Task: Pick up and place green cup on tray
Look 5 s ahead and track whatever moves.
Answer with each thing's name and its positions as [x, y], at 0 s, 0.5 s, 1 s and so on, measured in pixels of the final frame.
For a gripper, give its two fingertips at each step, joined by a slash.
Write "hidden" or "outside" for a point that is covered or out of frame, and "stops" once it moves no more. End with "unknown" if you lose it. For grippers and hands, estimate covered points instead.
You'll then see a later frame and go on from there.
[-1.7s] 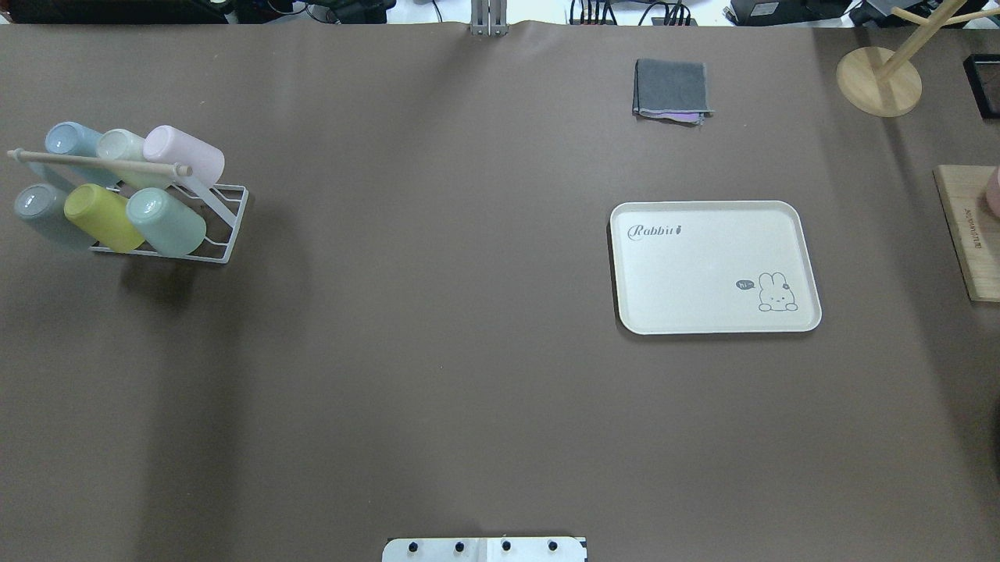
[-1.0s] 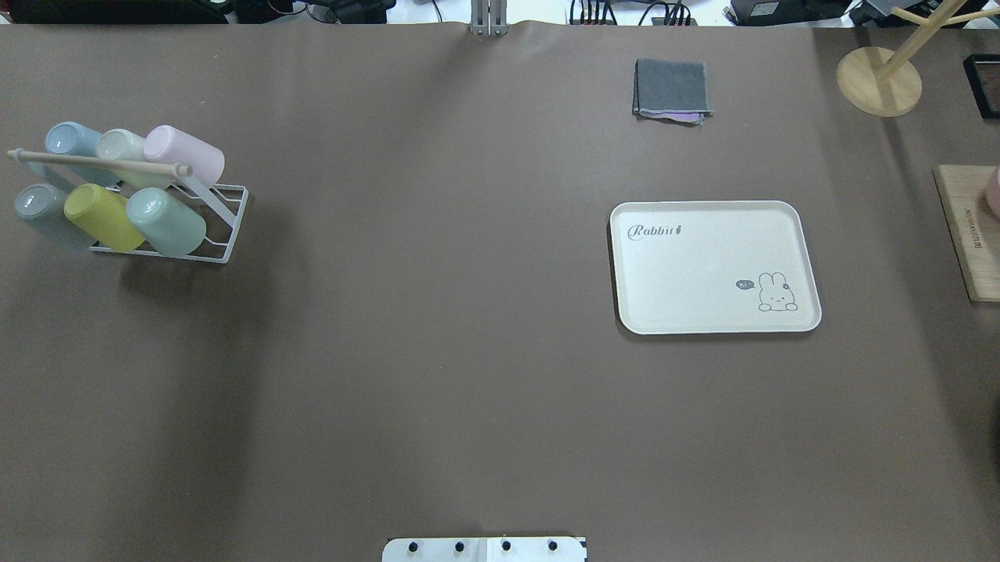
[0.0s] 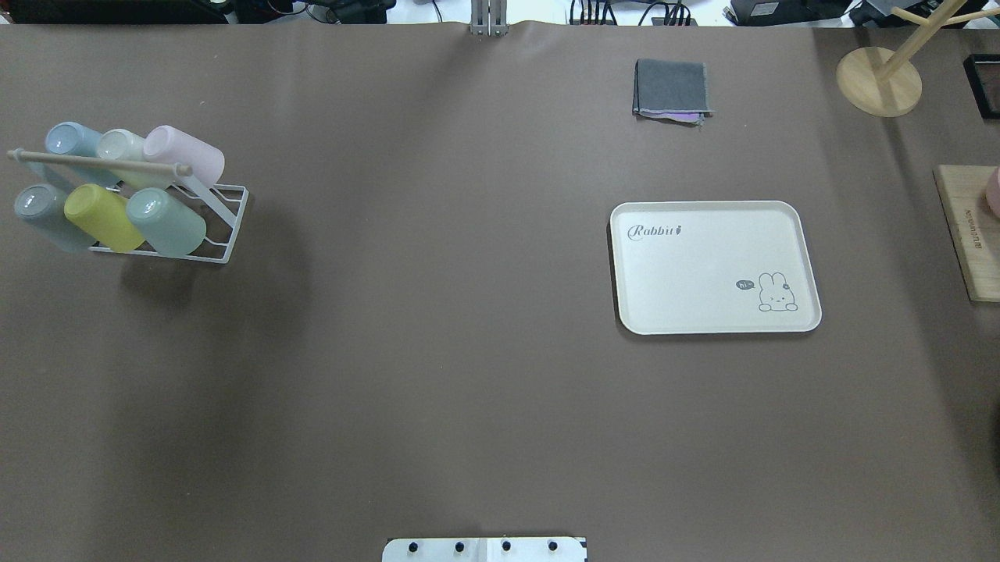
white rabbit tray: [716, 267] [716, 267] [716, 267] [716, 267] [716, 267] [716, 267] [716, 267] [716, 265] [718, 245] [721, 225] [704, 199]
robot's left gripper: outside outside outside [82, 154]/[27, 208] [154, 176]/[92, 219] [175, 203]/[114, 246] [183, 217]/[122, 259] [196, 225]/[138, 263] [195, 224]/[139, 262] [195, 218]/[140, 254] [179, 216]/[125, 254]
robot's right gripper: outside outside outside [904, 244]/[961, 240] [827, 239]/[880, 239] [792, 237]/[843, 239] [783, 250]/[825, 251] [789, 254]/[817, 255] [799, 256]/[807, 256] [811, 237]/[814, 237] [806, 187]/[809, 187]

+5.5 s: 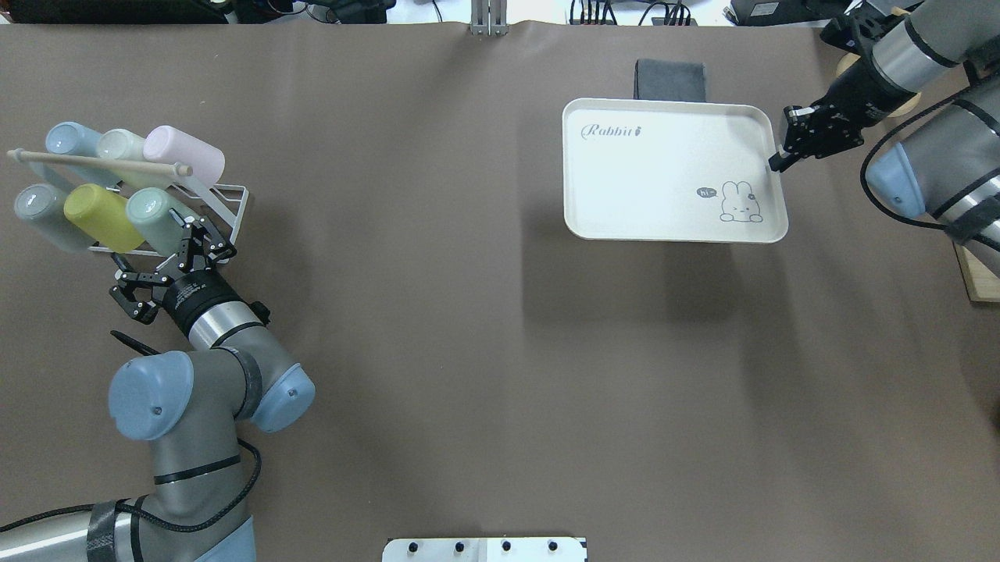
white rabbit tray: [673, 170] [568, 190] [512, 221] [493, 237] [487, 254] [483, 270] stops
green cup: [166, 222] [166, 222] [166, 222] [166, 222] [165, 222] [161, 223] [155, 225] [148, 229] [114, 235] [80, 240] [66, 264]
white wire cup rack with wooden handle: [144, 206] [144, 206] [144, 206] [144, 206] [144, 206] [144, 206] [144, 206] [144, 208] [149, 223] stops
blue cup: [83, 153] [83, 153] [83, 153] [83, 153] [83, 153] [83, 153] [83, 153] [84, 154] [97, 159] stops
cream cup: [133, 158] [133, 158] [133, 158] [133, 158] [133, 158] [133, 158] [133, 158] [133, 159] [140, 176] stops
pale pink cup: [184, 158] [184, 158] [184, 158] [184, 158] [184, 158] [184, 158] [184, 158] [185, 160] [189, 185] [192, 195] [192, 195]
robot's left gripper: [175, 211]/[122, 250] [181, 200]/[126, 237] [178, 199]/[123, 234] [183, 197]/[129, 229] [177, 198]/[123, 230] [167, 196]/[114, 229] [162, 197]/[116, 225] [154, 199]/[113, 226] [117, 205]/[76, 240] [83, 202]/[46, 244] [57, 237]/[41, 292]
robot's right gripper: [738, 161]/[740, 162] [653, 181]/[655, 181] [610, 207]/[612, 207] [588, 226]/[591, 226] [581, 241]/[583, 241] [579, 250]/[581, 251] [581, 253]/[583, 253] [577, 252]/[589, 253] [570, 231]/[614, 235] [585, 184]/[635, 191] [629, 119]/[681, 131]

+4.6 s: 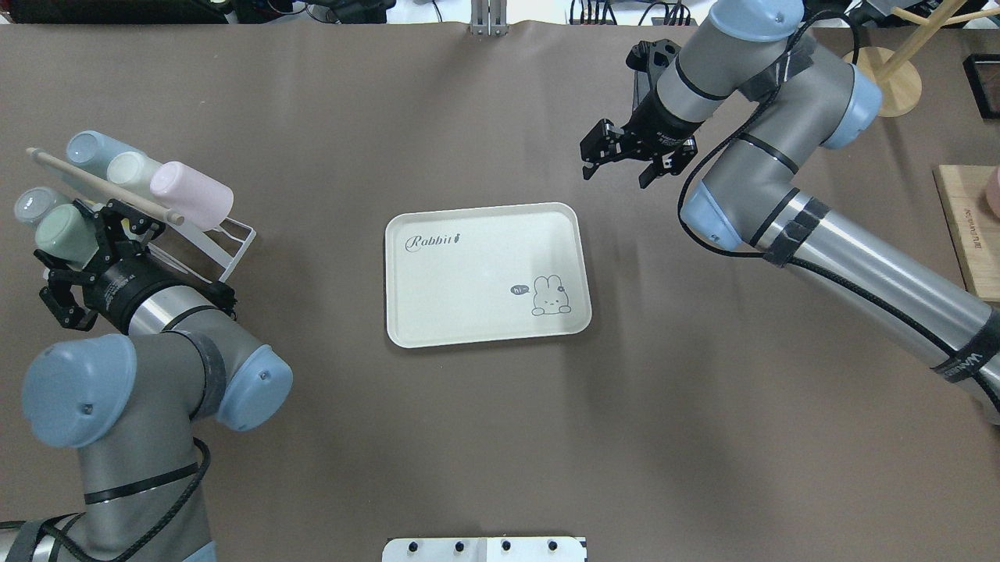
green cup: [73, 240] [64, 270] [227, 277] [362, 265] [420, 237] [439, 238] [444, 246] [454, 243] [476, 235] [479, 226] [471, 231]
robot's left gripper: [76, 207]/[41, 251] [60, 244]/[51, 300] [179, 289]/[212, 332] [328, 276]/[368, 301] [396, 242]/[436, 259] [419, 257]/[461, 267] [429, 261]/[469, 266] [440, 258]/[479, 260] [461, 249]/[500, 251] [462, 239]/[502, 241] [452, 241]/[491, 242]
robot's right gripper: [588, 174]/[639, 181] [648, 110]/[700, 122] [741, 142]/[800, 146] [824, 192]/[886, 192] [941, 219]/outside outside outside outside outside outside outside

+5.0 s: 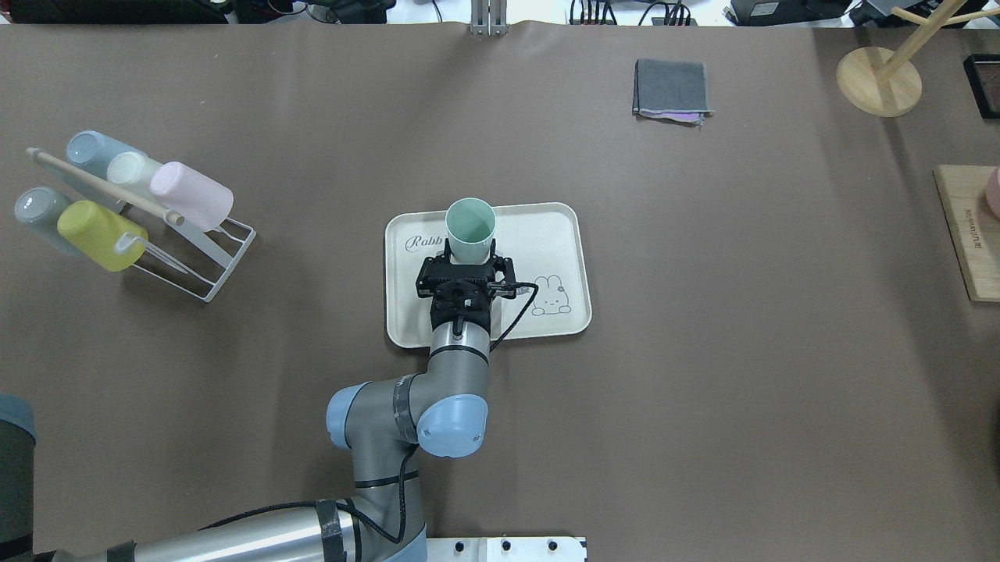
green cup: [470, 231] [474, 240] [477, 248] [477, 252] stops
robot's left gripper: [452, 242]/[491, 243] [454, 251]/[493, 252] [460, 257]/[499, 257] [454, 261]/[508, 262] [455, 236]/[513, 241] [440, 191]/[501, 203] [403, 140]/[464, 167] [267, 92]/[327, 124] [1, 110]/[64, 134] outside outside

